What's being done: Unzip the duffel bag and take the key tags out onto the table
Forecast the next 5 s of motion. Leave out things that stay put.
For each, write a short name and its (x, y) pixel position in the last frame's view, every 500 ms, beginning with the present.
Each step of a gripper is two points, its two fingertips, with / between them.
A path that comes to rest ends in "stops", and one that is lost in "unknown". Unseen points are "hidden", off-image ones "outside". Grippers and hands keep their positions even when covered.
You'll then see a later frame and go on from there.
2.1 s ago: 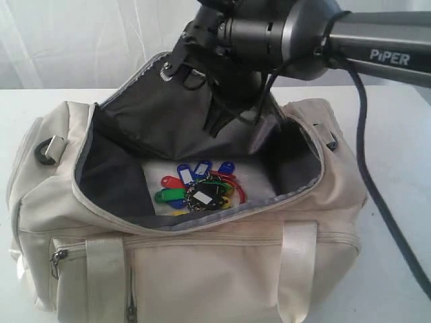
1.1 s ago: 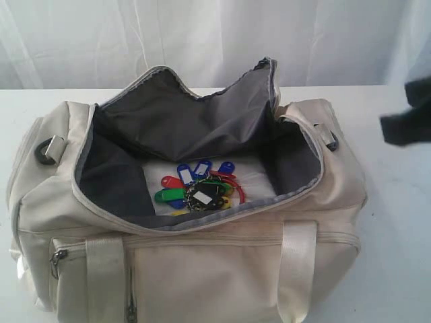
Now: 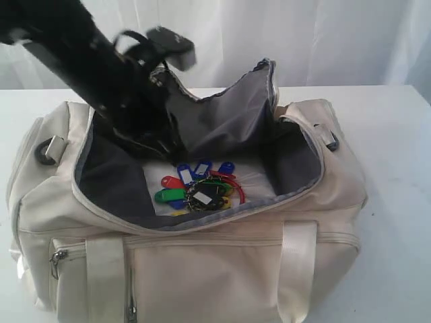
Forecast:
ring of colorful key tags: (200, 189) (200, 192) (199, 195) (200, 196) (200, 194) (200, 192) (197, 188) (193, 196) (191, 198) stops
robot's left gripper: (180, 151)/(181, 153) (219, 263)/(221, 266) (211, 227)/(212, 230) (211, 181)/(213, 185) (203, 197)/(222, 235) (209, 208)/(217, 224) (208, 177)/(211, 183) (205, 204)/(209, 212) (201, 159)/(218, 197) (205, 153)/(223, 180) (220, 176)/(226, 204)

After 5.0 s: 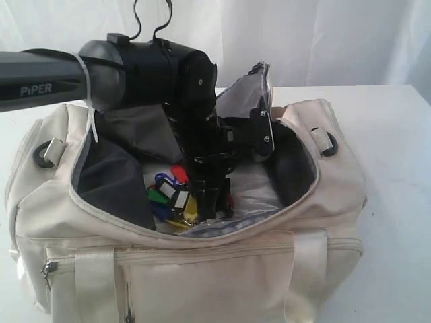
ring of colorful key tags: (189, 199) (188, 201) (201, 175) (132, 130) (90, 107) (116, 189) (207, 238) (314, 280) (361, 296) (370, 295) (372, 294)
robot's left gripper: (220, 176)/(226, 204) (216, 190)/(221, 207) (211, 137)/(214, 145) (150, 83)/(153, 93) (80, 23)/(86, 35) (95, 145)/(99, 154) (355, 185)/(361, 199) (392, 248)/(397, 259) (359, 233)/(364, 243) (341, 221)/(357, 252) (363, 160)/(388, 191)

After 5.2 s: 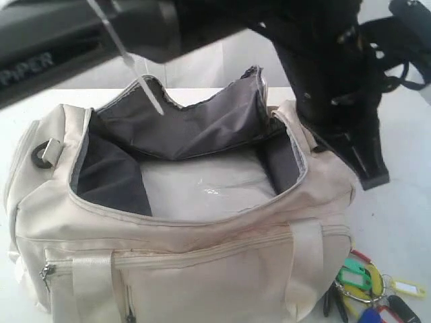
robot's left gripper: (350, 136)/(364, 152) (236, 90)/(238, 92) (84, 126)/(87, 129) (31, 188)/(34, 191) (27, 188)/(29, 191) outside outside outside stops

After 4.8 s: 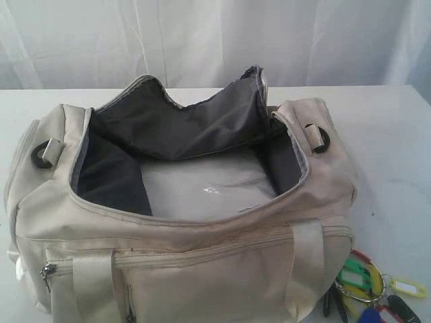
robot's right gripper: outside outside outside (389, 281)/(389, 281) outside outside outside outside stops

